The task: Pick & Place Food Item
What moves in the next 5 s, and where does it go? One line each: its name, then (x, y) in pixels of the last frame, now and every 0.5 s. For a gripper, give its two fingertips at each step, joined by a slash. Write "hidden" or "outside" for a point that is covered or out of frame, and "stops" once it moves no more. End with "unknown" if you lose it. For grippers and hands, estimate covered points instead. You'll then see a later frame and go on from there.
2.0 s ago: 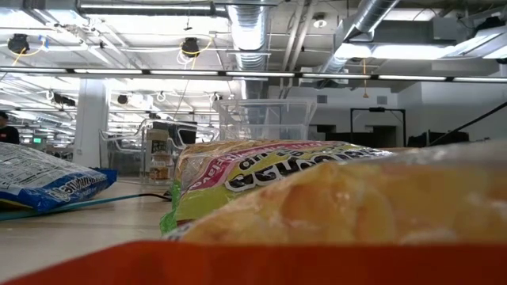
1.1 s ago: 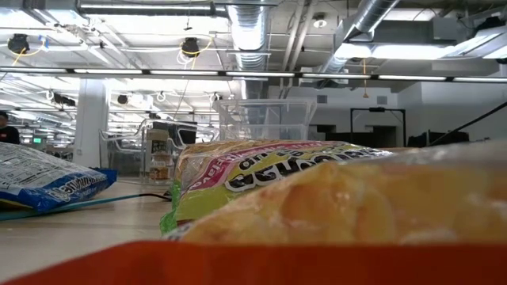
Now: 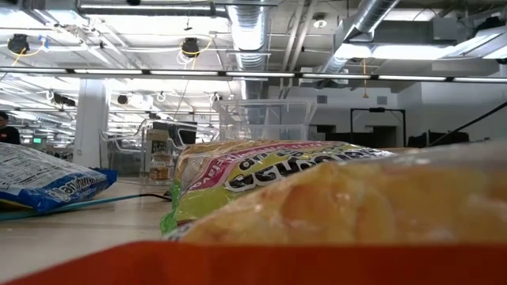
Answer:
metal scoop with teal handle: hidden hidden hidden hidden (408, 10) (406, 49) (378, 74) (370, 109) (362, 137) hidden hidden
robot's right gripper: outside outside outside outside (383, 1)/(383, 1) (404, 65)/(404, 65) (376, 88)/(376, 88) (372, 117)/(372, 117) (368, 146)/(368, 146) (372, 153)/(372, 153) (384, 171)/(384, 171)

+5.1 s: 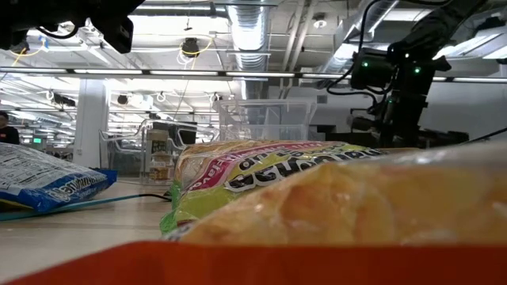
robot's right gripper: (383, 171)/(383, 171) (378, 172)/(381, 172) (371, 166)/(378, 168) (360, 126)/(366, 129) (366, 82)/(369, 87) (389, 64)/(390, 72) (397, 58)/(397, 67) outside outside outside outside

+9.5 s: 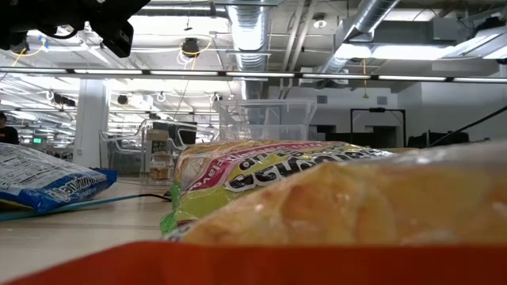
white snack packet: hidden hidden hidden hidden hidden hidden (453, 135) (371, 11) (342, 16) (345, 14) (340, 15)
green and yellow ramen packet: (279, 185) (275, 185) (271, 185) (269, 184) (269, 184) (269, 184) (261, 179) stops
robot's left gripper: outside outside outside (149, 2)/outside (149, 6)/outside (149, 6)/outside (150, 10)/outside (194, 17)/(183, 3) outside outside outside
robot's right gripper: outside outside outside outside/(482, 155) outside/(444, 167) outside/(473, 216) outside/(490, 189) (366, 2)/(349, 25) (332, 20)/(321, 36) stops

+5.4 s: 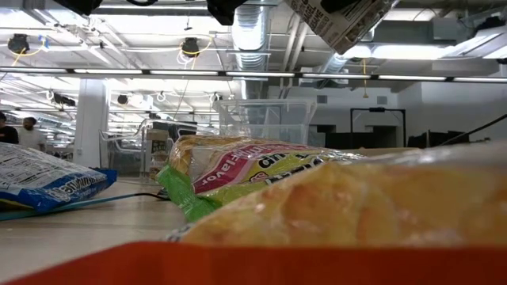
white snack packet: (339, 15) (336, 18) (321, 34) (306, 51) (247, 44) (189, 37) (193, 40) (197, 43) (198, 54) (187, 98) (178, 129)
robot's left gripper: outside outside (292, 7)/outside (283, 19)/outside (217, 6)/outside (180, 19)/(185, 4) (182, 42)/(191, 32) (187, 19)/(196, 8) (195, 41)/(205, 32) (186, 84)/(197, 78) (179, 111)/(190, 107)
robot's right gripper: (328, 12)/(317, 32) outside/(314, 27) (364, 39)/(345, 59) (435, 32)/(403, 56) (456, 2)/(421, 36) (447, 1)/(416, 33) (443, 4)/(414, 33) stops

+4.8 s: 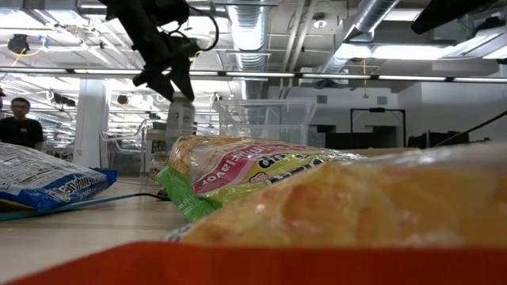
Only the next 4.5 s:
white snack packet: (180, 125) (176, 135) (173, 144) (171, 149) stops
robot's left gripper: (179, 104)/(190, 100) (181, 121)/(192, 116) (182, 122)/(192, 117) (177, 139)/(187, 134) (177, 137)/(188, 133) (179, 141)/(189, 136) (179, 141)/(190, 136) (189, 132)/(201, 126) (198, 122)/(204, 117) (201, 127)/(201, 127)
robot's right gripper: (442, 6)/(415, 34) (442, 6)/(416, 35) (420, 69)/(403, 69) (426, 50)/(407, 56) (421, 52)/(405, 57) (422, 53)/(405, 57) stops

